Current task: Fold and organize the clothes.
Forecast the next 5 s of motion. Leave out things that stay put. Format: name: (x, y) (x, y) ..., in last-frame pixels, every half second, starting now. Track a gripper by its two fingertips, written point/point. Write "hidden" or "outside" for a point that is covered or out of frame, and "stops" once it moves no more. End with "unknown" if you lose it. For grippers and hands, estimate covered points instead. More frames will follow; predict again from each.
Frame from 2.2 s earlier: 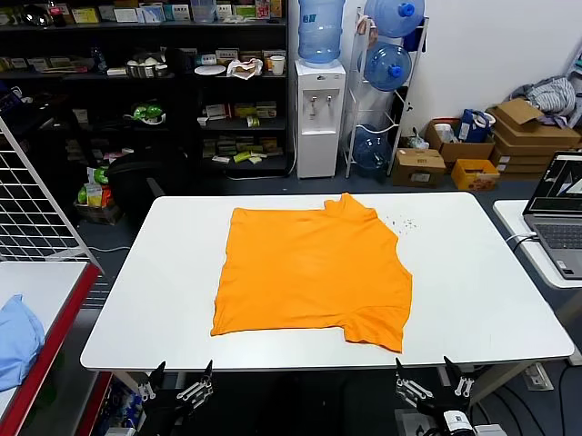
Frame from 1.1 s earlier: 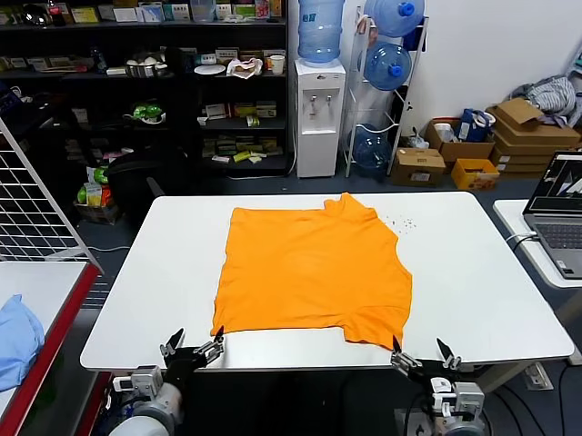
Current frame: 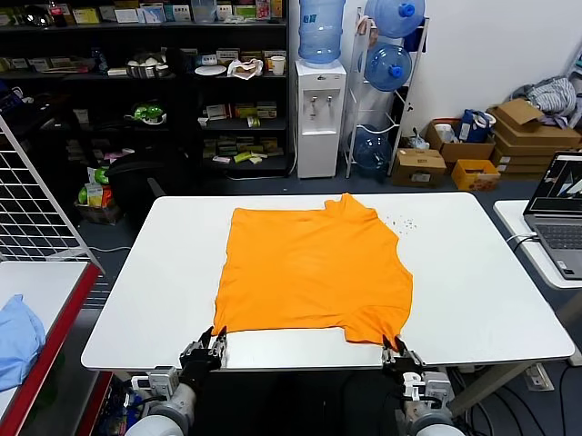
robot's left gripper: (215, 333)/(227, 333) (217, 336)/(219, 336) (217, 349)/(219, 349) (219, 318)/(221, 318) (225, 282)/(227, 282) (226, 267)/(229, 266) (213, 267)/(234, 266) (206, 288)/(239, 287) (217, 304)/(249, 303) (215, 303)/(247, 303) (223, 302)/(241, 302)
robot's right gripper: (392, 331)/(385, 330) (397, 334)/(394, 334) (406, 345)/(403, 345) (402, 300)/(399, 300) (391, 260)/(388, 260) (380, 248)/(374, 247) (392, 242)/(365, 242) (411, 260)/(377, 261) (414, 286)/(380, 288) (417, 295)/(386, 295) (407, 296)/(397, 296)

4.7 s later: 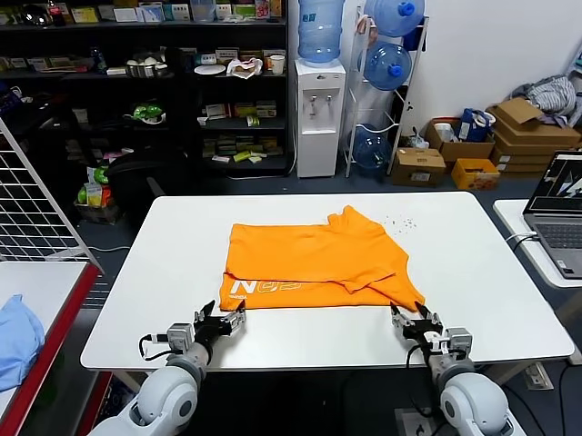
orange T-shirt: (318, 264) (318, 266) (317, 271) (317, 289) (316, 306) stops
robot's left gripper: (217, 303)/(245, 303) (227, 302)/(237, 302) (223, 301)/(225, 301) (216, 322)/(219, 322) (216, 347)/(223, 347) (201, 319)/(229, 319) (208, 263)/(238, 261) (213, 248)/(241, 245) (213, 252)/(241, 250) (215, 256)/(239, 255) (226, 258)/(234, 258)
robot's right gripper: (413, 296)/(391, 296) (404, 296)/(401, 296) (411, 297)/(408, 297) (421, 329)/(418, 329) (432, 333)/(421, 333) (443, 276)/(409, 278) (412, 231)/(379, 228) (377, 225)/(348, 223) (362, 231)/(334, 228) (350, 233)/(335, 232) (343, 228)/(341, 228)

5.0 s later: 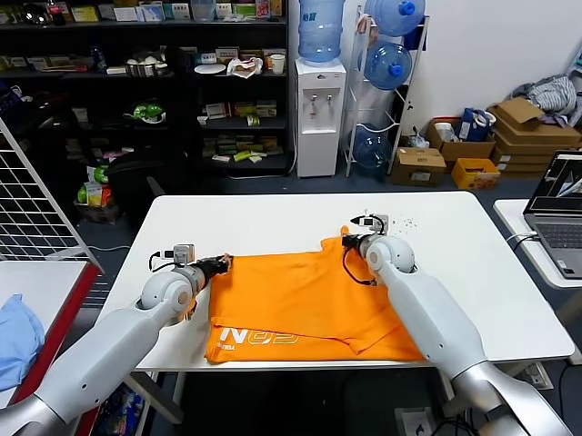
orange T-shirt: (316, 307) (316, 305) (317, 309) (319, 316) (321, 323) (322, 324) (322, 324) (313, 323) (302, 321) (291, 320) (246, 315)
robot's left gripper: (226, 258)/(234, 258) (225, 253)/(227, 253) (222, 257)/(224, 257) (218, 272)/(220, 272) (215, 294)/(223, 295) (202, 304)/(228, 307) (201, 315)/(232, 317) (216, 319)/(232, 321) (223, 318)/(225, 318) (192, 304)/(194, 304) (121, 282)/(124, 282)
robot's right gripper: (343, 228)/(341, 228) (350, 224)/(347, 224) (373, 238)/(371, 238) (385, 262)/(382, 262) (395, 282)/(383, 282) (408, 288)/(376, 288) (413, 292)/(377, 292) (414, 294)/(378, 293) (413, 293)/(378, 292) (408, 283)/(373, 283) (398, 275)/(364, 276)

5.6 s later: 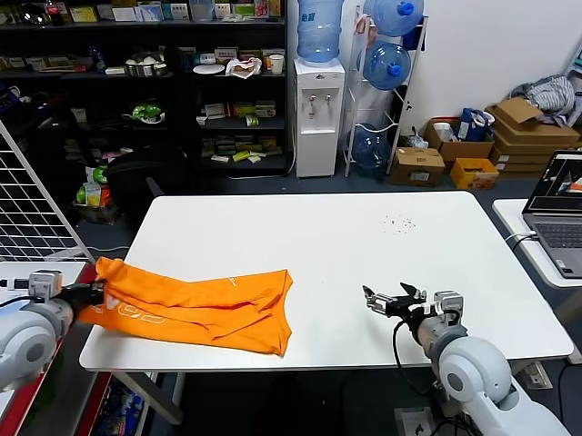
orange T-shirt: (193, 310) (223, 312) (237, 312) (238, 313) (238, 313) (238, 313) (238, 313) (238, 313) (238, 313) (238, 312) (225, 302)
robot's left gripper: (103, 277)/(106, 277) (192, 295)/(194, 295) (247, 290)/(249, 290) (263, 291)/(268, 291) (242, 286)/(265, 282) (180, 284)/(210, 283) (179, 292)/(207, 293) (185, 299)/(213, 301) (195, 304)/(211, 305) (203, 298)/(205, 298) (192, 276)/(194, 276)
robot's right gripper: (397, 277)/(363, 279) (409, 289)/(374, 289) (409, 291)/(375, 290) (409, 291)/(375, 290) (409, 291)/(374, 290) (407, 290)/(372, 289) (409, 291)/(375, 290) (410, 292)/(375, 291) (410, 293)/(375, 291) (409, 292)/(374, 291) (411, 279)/(376, 279)

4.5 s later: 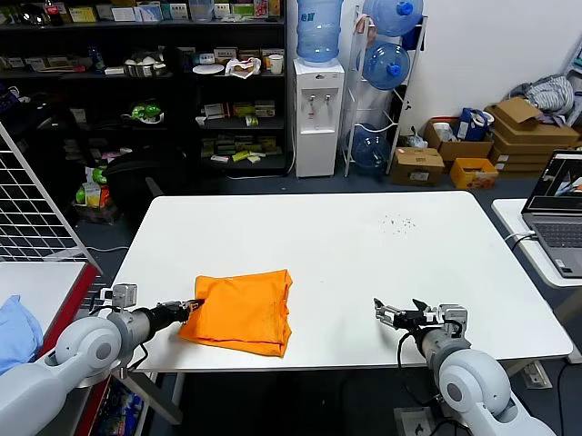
orange T-shirt: (238, 312) (225, 302) (166, 292) (159, 292) (153, 291) (164, 290) (242, 288) (320, 285) (328, 288) (335, 290) (335, 290)
robot's left gripper: (203, 298)/(205, 298) (192, 276)/(194, 276) (132, 266)/(134, 266) (101, 260)/(104, 260) (89, 252)/(92, 252) (193, 269)/(195, 269) (327, 271)/(330, 271) (362, 262)/(365, 262) (342, 243)/(362, 240) (217, 238)/(249, 236) (156, 303)/(197, 307)
robot's right gripper: (409, 292)/(374, 291) (411, 279)/(376, 279) (425, 248)/(388, 250) (464, 232)/(425, 233) (484, 225)/(443, 226) (490, 228)/(447, 227) (493, 227)/(450, 225) (492, 225)/(449, 223) (483, 233)/(442, 232) (495, 247)/(452, 248) (511, 277)/(463, 278)

